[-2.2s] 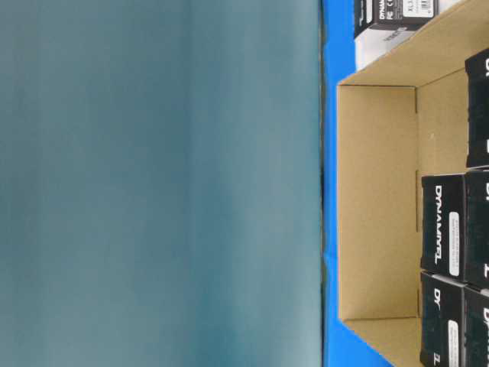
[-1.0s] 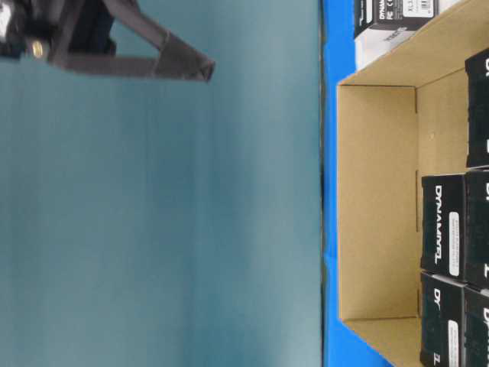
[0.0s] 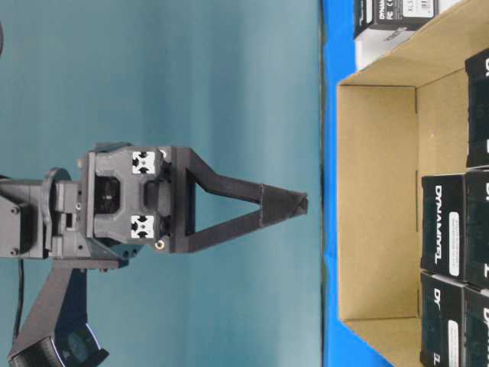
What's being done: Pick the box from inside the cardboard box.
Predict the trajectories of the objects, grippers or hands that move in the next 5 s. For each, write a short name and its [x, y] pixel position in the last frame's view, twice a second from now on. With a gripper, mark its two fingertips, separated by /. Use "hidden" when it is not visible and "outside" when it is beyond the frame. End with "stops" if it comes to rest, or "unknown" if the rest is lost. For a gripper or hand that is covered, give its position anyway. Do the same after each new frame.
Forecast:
black and white Dynamixel box: [460, 226] [460, 226] [460, 226] [460, 226] [460, 226] [457, 224] [451, 223] [433, 216] [427, 216] stops
black robot gripper: [306, 203]/[302, 203] [306, 237]/[301, 236] [316, 239]/[306, 232] [427, 231]/[402, 220] [447, 233]/[422, 224] [448, 231]/[425, 224] [438, 228]/[417, 219] [409, 220]/[392, 212] [401, 221]/[384, 213] [322, 215]/[308, 209] [176, 197]/[167, 195]

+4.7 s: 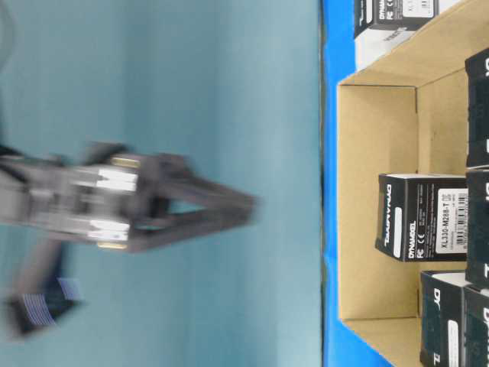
black and white Dynamixel box: [426, 218] [426, 218] [426, 218] [426, 218] [426, 218] [426, 219] [426, 220] [426, 221] [319, 204] [116, 92] [112, 1]
black robot gripper: [256, 209]/[246, 205] [123, 195]/[122, 193] [108, 210]/[126, 206] [276, 223]/[266, 215] [364, 224]/[351, 217] [401, 223]/[384, 218] [424, 223]/[404, 219] [448, 222]/[424, 219] [328, 202]/[315, 199] [123, 91]/[117, 89] outside

